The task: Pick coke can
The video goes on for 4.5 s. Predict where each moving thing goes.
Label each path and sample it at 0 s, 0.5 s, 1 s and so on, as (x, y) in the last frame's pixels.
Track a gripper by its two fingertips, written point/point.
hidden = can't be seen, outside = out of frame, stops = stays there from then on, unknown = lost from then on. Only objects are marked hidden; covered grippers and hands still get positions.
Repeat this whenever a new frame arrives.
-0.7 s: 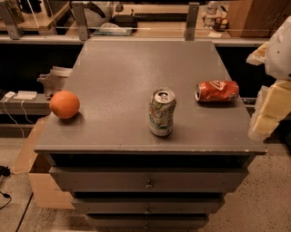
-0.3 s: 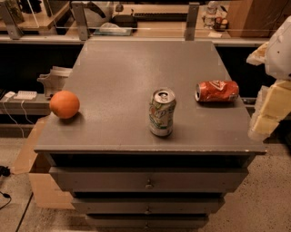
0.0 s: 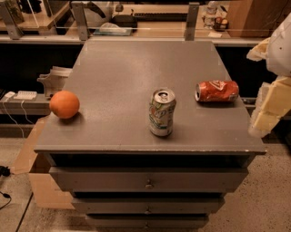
robot gripper: (256, 134)/(249, 57) (246, 110)/(232, 42) (238, 97)/(223, 36) (232, 94)/(218, 38) (227, 98)/(211, 46) (224, 104)/(208, 57) (221, 111)/(205, 68) (221, 113)/(208, 74) (218, 108)/(209, 80) (216, 101)/(211, 81)

